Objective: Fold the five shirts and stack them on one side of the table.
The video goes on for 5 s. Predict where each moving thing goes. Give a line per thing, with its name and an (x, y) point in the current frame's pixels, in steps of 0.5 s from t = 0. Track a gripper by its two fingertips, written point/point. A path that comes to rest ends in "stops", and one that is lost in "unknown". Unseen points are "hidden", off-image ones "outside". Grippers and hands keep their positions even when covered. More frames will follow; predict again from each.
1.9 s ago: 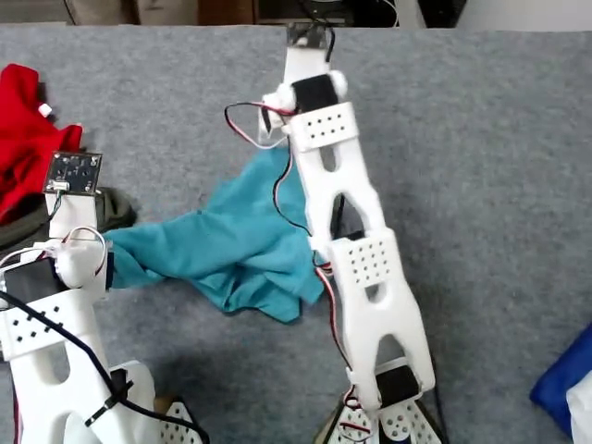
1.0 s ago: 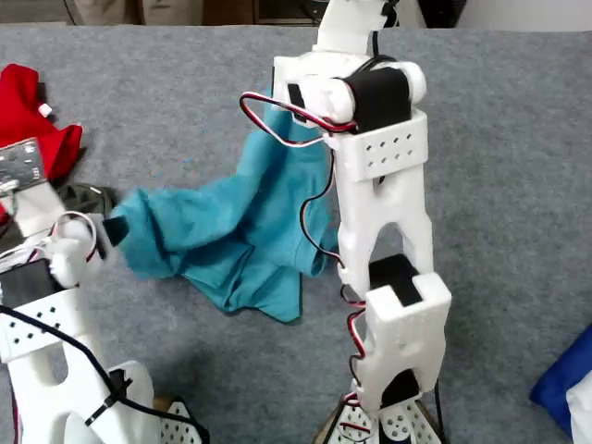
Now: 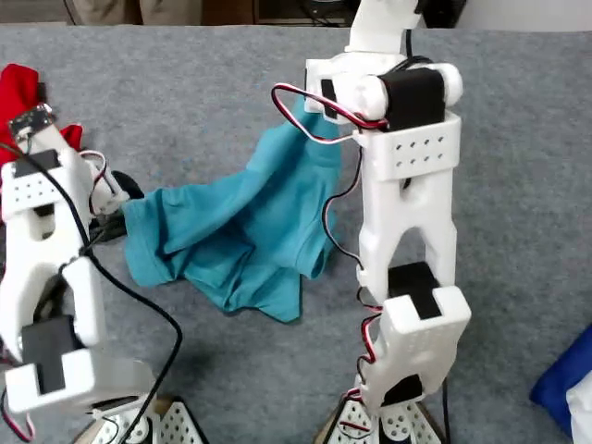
teal t-shirt: (257, 217) (258, 217) (258, 217) (256, 217) (256, 189) (270, 152) (311, 164) (294, 224) (287, 208) (282, 185) (284, 169)
left gripper: (144, 197)/(128, 228) (155, 210)/(135, 233) (160, 210)/(138, 231) (144, 222)/(135, 230) (120, 155)/(113, 161) (96, 70)/(86, 77) (71, 113)/(56, 122) (41, 172)/(25, 183) (108, 131)/(97, 138) (153, 85)/(144, 90) (162, 71)/(152, 75)
right gripper: (318, 104)/(329, 104) (316, 102)/(327, 102) (316, 102)/(327, 102) (316, 101)/(327, 101) (335, 58)/(348, 58) (388, 0)/(407, 0) (503, 0)/(537, 0) (485, 3)/(521, 3) (412, 19)/(433, 17) (360, 18)/(372, 16) (364, 7)/(376, 6)

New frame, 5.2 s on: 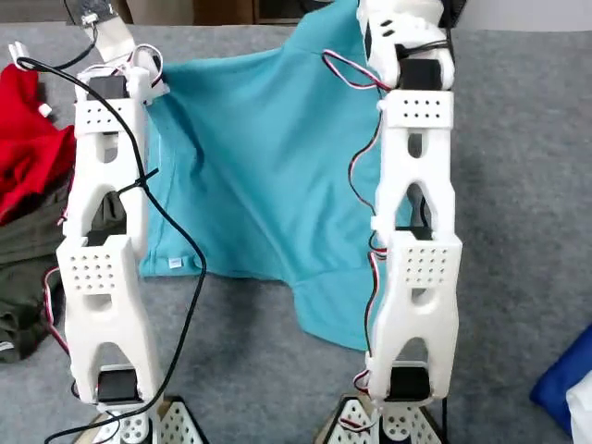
teal t-shirt: (285, 168) (289, 194) (290, 210) (291, 225) (291, 236) (291, 245) (293, 234) (303, 173) (315, 103) (318, 79) (307, 98)
left gripper: (165, 76)/(155, 80) (168, 130)/(160, 131) (169, 161)/(161, 162) (168, 197)/(161, 198) (166, 241)/(158, 241) (166, 267)/(157, 268) (169, 202)/(159, 203) (155, 55)/(142, 58) (130, 1)/(112, 2) (112, 1)/(91, 4) (88, 12)/(66, 20)
right gripper: (372, 7)/(384, 6) (381, 57)/(392, 57) (387, 94)/(398, 94) (393, 146)/(404, 147) (401, 223)/(411, 225) (409, 279)/(419, 281) (425, 218)/(437, 221) (462, 68)/(479, 73) outside outside outside

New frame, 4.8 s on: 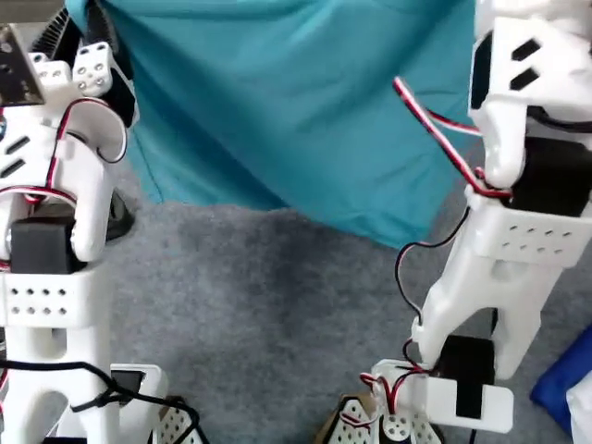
teal t-shirt: (310, 92) (302, 106) (293, 119) (286, 132) (281, 141) (277, 141) (274, 133) (278, 144) (280, 161) (282, 178) (282, 179)
left gripper: (93, 2)/(71, 9) (79, 28)/(57, 36) (65, 53)/(43, 62) (68, 75)/(47, 84) (130, 76)/(112, 82) (141, 52)/(129, 58) (133, 26)/(120, 30) (143, 68)/(134, 71) (150, 120)/(141, 123) (157, 172)/(149, 174) (153, 186)/(144, 187)
right gripper: outside outside outside outside outside (386, 1)/(399, 1) (369, 10)/(381, 8) (372, 27)/(384, 26) (384, 71)/(394, 71) (395, 116)/(404, 116) (395, 127)/(404, 127)

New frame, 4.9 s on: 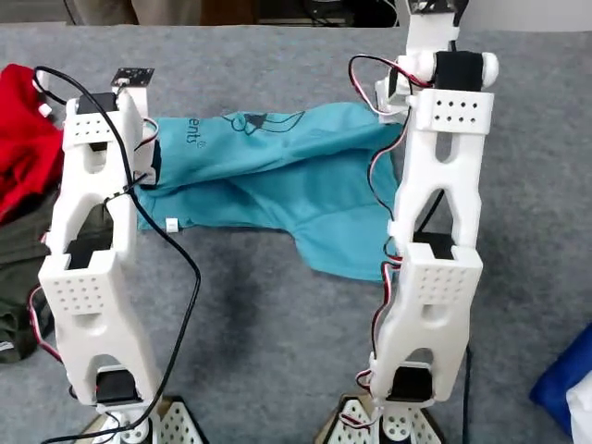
left gripper: (153, 186)/(144, 187) (154, 189)/(145, 189) (169, 190)/(161, 190) (158, 190)/(150, 190) (155, 193)/(146, 192) (155, 197)/(147, 195) (157, 201)/(144, 194) (165, 191)/(138, 181) (164, 182)/(146, 180) (164, 179)/(150, 179) (165, 176)/(152, 178)
right gripper: (395, 121)/(404, 121) (394, 153)/(403, 152) (388, 189)/(398, 188) (394, 201)/(404, 200) (399, 205)/(408, 204) (397, 212)/(412, 210) (395, 216)/(415, 214) (384, 205)/(410, 198) (337, 203)/(363, 196) (326, 211)/(350, 204) (326, 221)/(348, 215)

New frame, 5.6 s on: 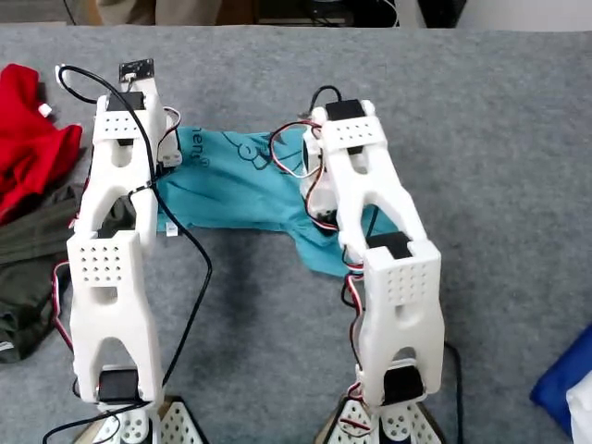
left gripper: (166, 174)/(155, 177) (166, 174)/(155, 177) (166, 174)/(155, 177) (156, 158)/(147, 162) (157, 169)/(148, 173) (169, 193)/(159, 197) (183, 209)/(174, 212) (198, 225)/(189, 227) (182, 227)/(173, 228) (170, 212)/(160, 214) (165, 172)/(154, 174)
right gripper: (327, 232)/(345, 228) (316, 247)/(335, 241) (323, 219)/(341, 213) (339, 174)/(356, 166) (356, 152)/(371, 144) (369, 146)/(381, 140) (374, 143)/(385, 137) (380, 139)/(389, 134) (384, 157)/(393, 153) (390, 162)/(399, 158) (397, 149)/(407, 143)

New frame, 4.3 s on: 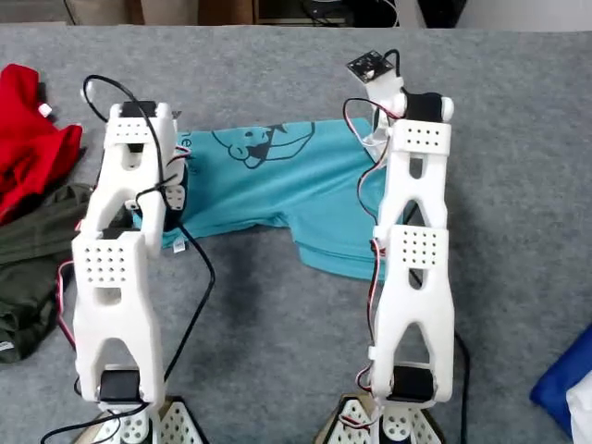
left gripper: (172, 228)/(163, 229) (167, 188)/(157, 190) (160, 161)/(149, 163) (151, 191)/(139, 194) (153, 233)/(143, 237) (141, 227)/(131, 230) stops
right gripper: (387, 167)/(396, 164) (394, 154)/(404, 149) (396, 161)/(406, 153) (375, 242)/(382, 228) (351, 284)/(354, 261) (350, 282)/(352, 259) (348, 283)/(351, 265) (353, 284)/(356, 275) (360, 281)/(363, 275) (359, 211)/(362, 203) (347, 180)/(350, 173)

